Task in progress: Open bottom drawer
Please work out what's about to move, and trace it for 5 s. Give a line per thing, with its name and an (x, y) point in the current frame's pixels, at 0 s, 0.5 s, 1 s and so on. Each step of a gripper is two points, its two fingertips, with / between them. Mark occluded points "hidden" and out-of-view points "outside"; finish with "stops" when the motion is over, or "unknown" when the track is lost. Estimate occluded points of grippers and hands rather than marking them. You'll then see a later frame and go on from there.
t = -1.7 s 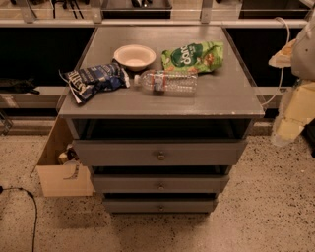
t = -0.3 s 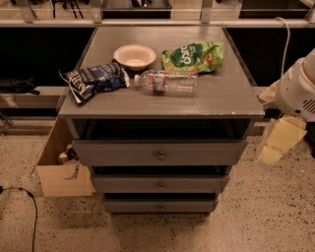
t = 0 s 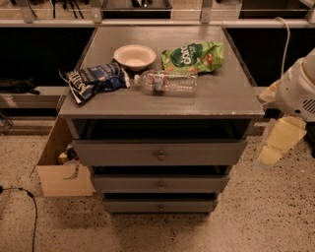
robot gripper with yellow fingers: (262, 165)/(259, 97) (235, 175)/(240, 113) (219, 200)/(232, 146) (205, 227)/(225, 182) (183, 240)/(208, 202) (170, 234)/(195, 197) (172, 235)/(197, 198) (175, 233)/(201, 198) (181, 225)/(205, 195) (186, 218)/(210, 192) (191, 213)/(211, 191)

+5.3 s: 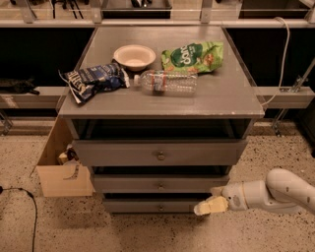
robot gripper with yellow fingers: (195, 211)/(211, 190) (198, 215)/(212, 194) (191, 214)/(206, 193) (188, 219)/(208, 197) (190, 225)/(212, 205) (186, 224)/(209, 205) (182, 223)/(205, 204) (180, 226)/(205, 209) (178, 228)/(203, 213) (177, 230)/(202, 214) (176, 231)/(200, 214)

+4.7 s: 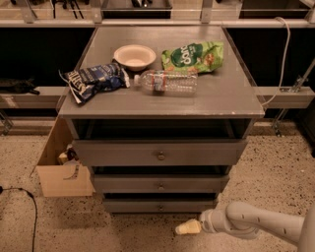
robot gripper with yellow fingers: (176, 231)/(201, 214) (176, 232)/(200, 214) (176, 232)/(202, 214) (175, 232)/(204, 213) (174, 230)/(203, 212) (173, 229)/(201, 210) (170, 227)/(198, 206) (169, 225)/(196, 202) (169, 225)/(195, 201) (168, 223)/(195, 199) (166, 217)/(192, 193)

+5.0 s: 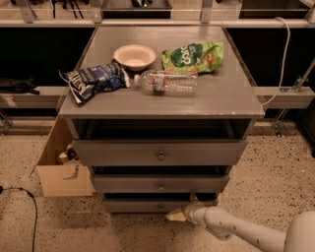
robot gripper with yellow fingers: (166, 217)/(192, 193) (165, 215)/(191, 193) (164, 214)/(189, 192) (163, 214)/(188, 191) (163, 213)/(188, 191) (163, 213)/(188, 191) (165, 211)/(187, 192) (167, 208)/(185, 193) (170, 205)/(183, 193) (173, 206)/(181, 199) (177, 207)/(178, 204)

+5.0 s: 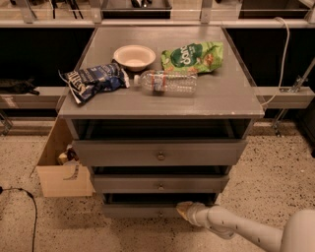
robot gripper with yellow fingers: (177, 207)/(178, 204) (173, 211)/(179, 203) (170, 214)/(180, 201) (173, 211)/(179, 202) (176, 208)/(179, 203) (177, 207)/(178, 204) (177, 205)/(179, 202) (178, 202)/(180, 199) (179, 201)/(181, 198) stops

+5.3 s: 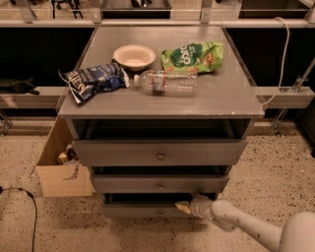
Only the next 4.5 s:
grey bottom drawer: (160, 206) (160, 206) (160, 206) (160, 206) (160, 206) (160, 208) (160, 210) (160, 213) (160, 215) (160, 217)
robot gripper with yellow fingers: (176, 204)/(191, 192) (173, 213)/(197, 191) (178, 218)/(203, 193) (176, 219)/(202, 194) (174, 223)/(199, 196) (173, 227)/(199, 199) (176, 230)/(201, 203) (183, 227)/(200, 209) (190, 224)/(198, 215) (194, 223)/(197, 220)

